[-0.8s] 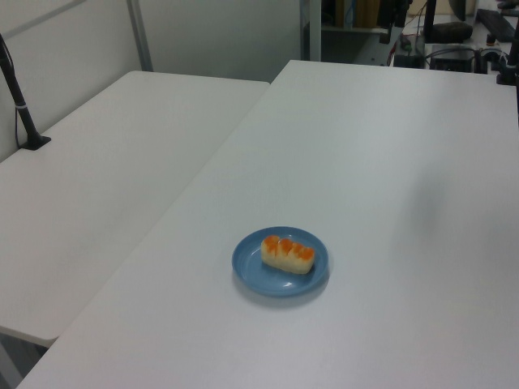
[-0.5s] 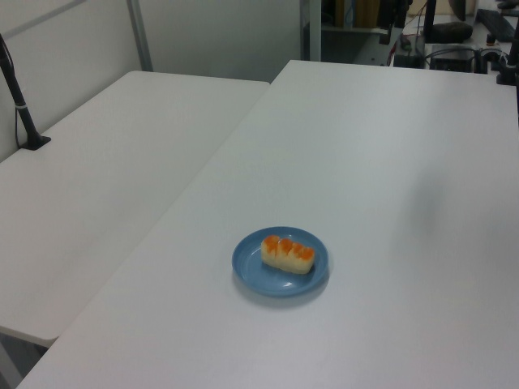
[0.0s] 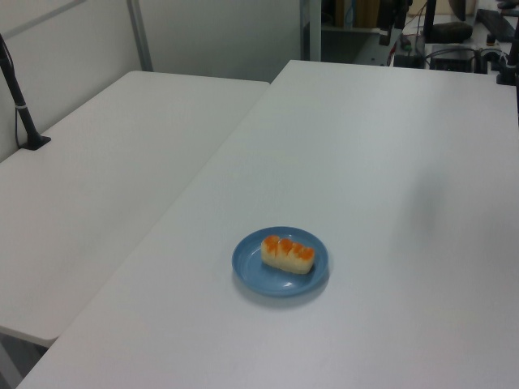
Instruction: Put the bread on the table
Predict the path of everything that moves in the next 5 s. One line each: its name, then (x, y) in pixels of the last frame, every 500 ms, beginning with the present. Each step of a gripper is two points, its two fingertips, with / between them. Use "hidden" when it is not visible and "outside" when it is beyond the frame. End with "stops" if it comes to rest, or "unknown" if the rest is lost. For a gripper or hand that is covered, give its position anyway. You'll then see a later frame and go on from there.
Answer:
yellow bread loaf with orange top: (288, 254) (288, 254) (288, 254) (288, 254) (288, 254) (288, 254) (288, 254) (288, 255) (286, 259) (278, 210) (279, 177)
gripper: (399, 29)/(384, 45) (397, 31)/(383, 47) (387, 49)/(377, 66) (367, 75)/(361, 94) (327, 137)/(313, 156) (302, 197)/(283, 216) (294, 233)/(273, 253) (295, 241)/(276, 263) (294, 255)/(282, 270) (279, 220)/(272, 226) (284, 173)/(279, 180)

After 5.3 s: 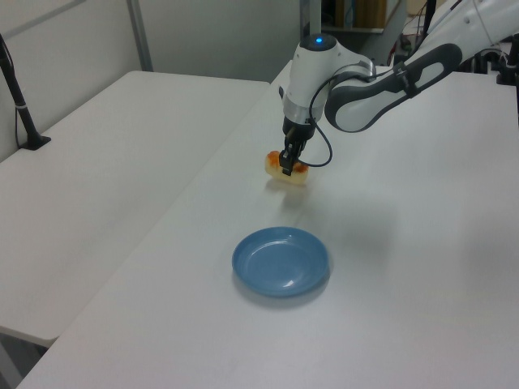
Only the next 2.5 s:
gripper: (291, 168)/(287, 174) (292, 170)/(285, 180) (295, 132)/(276, 146) (344, 79)/(323, 92) (394, 35)/(375, 48) (399, 29)/(384, 43)

